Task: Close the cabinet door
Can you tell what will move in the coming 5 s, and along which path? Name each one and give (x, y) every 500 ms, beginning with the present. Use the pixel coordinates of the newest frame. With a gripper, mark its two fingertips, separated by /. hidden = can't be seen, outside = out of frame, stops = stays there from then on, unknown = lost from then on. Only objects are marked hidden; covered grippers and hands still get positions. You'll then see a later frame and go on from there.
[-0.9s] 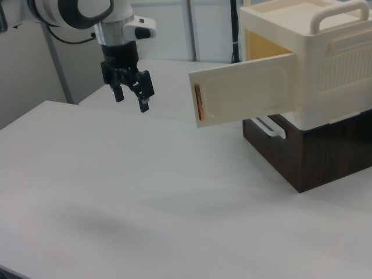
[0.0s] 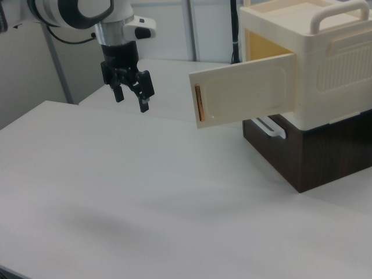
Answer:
cream cabinet door with orange handle: (244, 90) (244, 90) (244, 90) (244, 89) (244, 88) (247, 82) (252, 76) (259, 74) (266, 72) stops
gripper: (145, 111)/(122, 101) (141, 112)/(129, 108) (152, 117)/(146, 116) (199, 122)/(193, 123) (226, 115)/(220, 115) (233, 97)/(228, 97) (234, 76)/(230, 75) (246, 71)/(242, 69) (255, 65)/(251, 63) (261, 72)/(258, 71) (259, 71)/(255, 69)

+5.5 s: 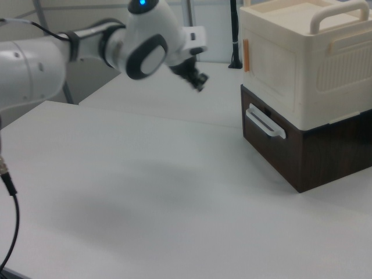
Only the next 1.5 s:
gripper: (204, 88)/(200, 86) (144, 113)/(129, 106) (133, 119)/(112, 108) (134, 119)/(113, 108)

